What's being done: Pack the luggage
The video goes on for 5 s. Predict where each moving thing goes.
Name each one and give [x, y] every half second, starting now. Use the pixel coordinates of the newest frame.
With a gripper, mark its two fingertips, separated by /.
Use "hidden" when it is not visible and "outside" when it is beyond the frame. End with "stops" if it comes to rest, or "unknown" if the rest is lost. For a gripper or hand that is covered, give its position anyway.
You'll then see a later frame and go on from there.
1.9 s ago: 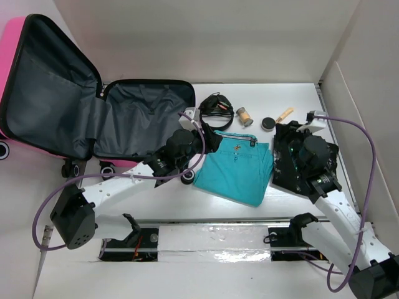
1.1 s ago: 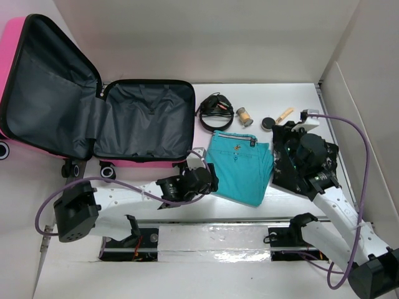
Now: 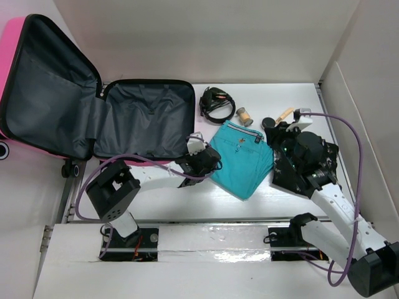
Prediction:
folded teal shorts: [237, 159] [236, 159] [236, 159] [237, 158] [236, 153] [237, 143] [198, 136] [159, 129] [147, 127] stops
robot's left gripper: [200, 164]/[211, 161] [213, 184]/[226, 181] [221, 181]/[230, 177] [218, 178]/[218, 178] [222, 156]/[222, 156] [230, 115]/[230, 115] [162, 103]/[162, 103] [124, 105]/[124, 105] [116, 107]/[121, 105] [236, 117]/[236, 117] [264, 181]/[277, 188]
robot's right gripper: [265, 127]/[270, 127] [263, 127]/[270, 127] [262, 127]/[269, 127] [262, 128]/[267, 127] [263, 127]/[268, 126] [263, 127]/[269, 126] [264, 127]/[269, 126] [264, 126]/[269, 126] [266, 126]/[267, 126] [293, 117]/[294, 117] [300, 124]/[303, 124]

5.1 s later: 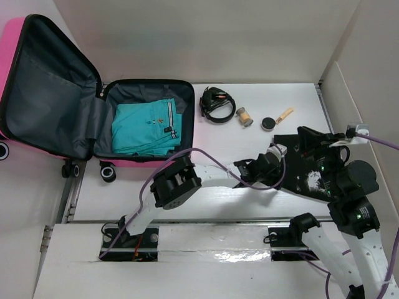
black and white patterned garment: [304, 166] [288, 163] [249, 155] [251, 155] [253, 154] [251, 150] [224, 131] [171, 109] [145, 121] stops
small beige bottle: [244, 116] [244, 116] [244, 116] [245, 116] [245, 115] [247, 114] [252, 111] [251, 112] [247, 114] stops
robot's left gripper: [269, 176]/[282, 183] [261, 170]/[261, 170] [207, 133]/[218, 132] [211, 167]/[222, 166] [218, 163]/[231, 161] [226, 158]/[227, 158] [205, 118]/[206, 118] [139, 100]/[140, 100] [110, 129]/[123, 123] [140, 109]/[140, 109] [156, 138]/[156, 138]
robot's right gripper: [298, 125]/[302, 125] [288, 126]/[292, 126] [273, 128]/[276, 128] [269, 129]/[272, 129] [268, 130]/[272, 129] [267, 128]/[270, 127] [272, 128]/[275, 128] [273, 130]/[277, 129] [272, 131]/[275, 130] [266, 133]/[266, 133] [238, 118]/[246, 118]

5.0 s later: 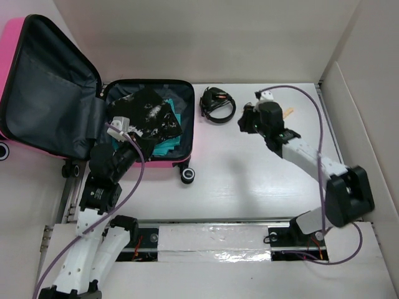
black headphones: [217, 105] [217, 105] [217, 105] [213, 112] [209, 105] [182, 96] [167, 118] [163, 133] stops
robot's right gripper: [240, 121]/[248, 121] [231, 108]/[239, 110] [229, 114]/[235, 116] [230, 114]/[231, 115] [236, 101]/[237, 101] [214, 86]/[215, 86] [177, 117]/[178, 116] [177, 123]/[186, 120] [229, 88]/[234, 88] [242, 112]/[258, 108] [245, 113]/[253, 111]

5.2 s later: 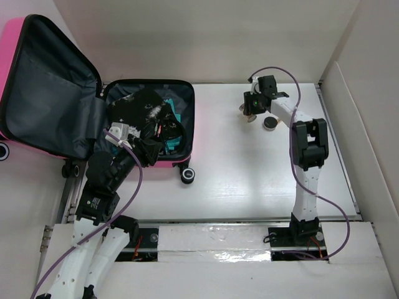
small beige bottle: [248, 113] [223, 109] [197, 107] [181, 107] stops
round black-lidded jar: [270, 123] [270, 123] [270, 123] [270, 123] [270, 123] [268, 125] [233, 113] [183, 98] [178, 104] stops
robot's right gripper: [244, 113]/[251, 112] [187, 91]/[194, 87] [200, 95]/[204, 95] [270, 111]/[287, 117] [264, 121]/[281, 123] [265, 123]/[278, 124] [234, 116]/[247, 115] [171, 87]/[188, 82] [230, 95]/[231, 95] [281, 109]/[295, 115] [281, 114]/[291, 118]

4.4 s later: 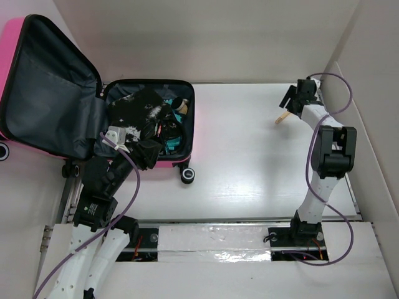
slim peach cosmetic tube: [284, 115] [285, 115] [285, 115] [285, 115] [267, 107] [203, 90] [181, 103] [159, 116] stops
robot's left gripper: [149, 141]/[159, 143] [149, 141]/[159, 143] [149, 141]/[159, 143] [149, 141]/[159, 144] [148, 141]/[158, 144] [148, 140]/[158, 143] [145, 138]/[155, 139] [137, 134]/[137, 134] [68, 138]/[75, 126] [39, 157]/[47, 140] [41, 144]/[42, 143]
robot's right gripper: [284, 104]/[298, 111] [281, 113]/[291, 117] [282, 116]/[289, 118] [281, 118]/[286, 120] [278, 118]/[281, 119] [205, 99]/[209, 98] [176, 111]/[186, 109] [214, 145]/[214, 145] [227, 143]/[227, 143] [223, 148]/[224, 148] [217, 152]/[218, 152]

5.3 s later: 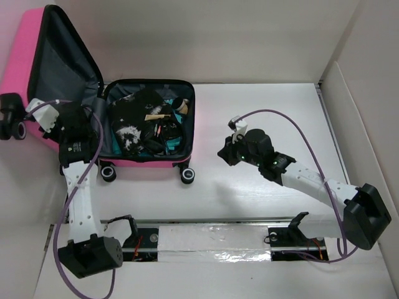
pink suitcase: [96, 100] [121, 103] [138, 107] [143, 111] [149, 116] [161, 116] [178, 114] [201, 111] [206, 110] stops
robot's left gripper: [58, 132]/[58, 132] [130, 128]/[130, 128] [168, 151]/[169, 150] [146, 112]/[155, 108] [81, 101]/[87, 91] [89, 119]/[94, 112] [120, 127]/[124, 120] [201, 157]/[208, 154] [162, 122]/[170, 114] [123, 93]/[132, 81] [125, 99]/[134, 87]
robot's right gripper: [218, 153]/[218, 152] [222, 151]/[223, 150] [223, 152]/[224, 151] [227, 148]/[227, 148] [230, 144]/[230, 144] [230, 143]/[230, 143] [251, 134]/[251, 134] [253, 134]/[263, 133] [243, 136]/[243, 136] [219, 145]/[235, 135] [228, 151]/[241, 144]

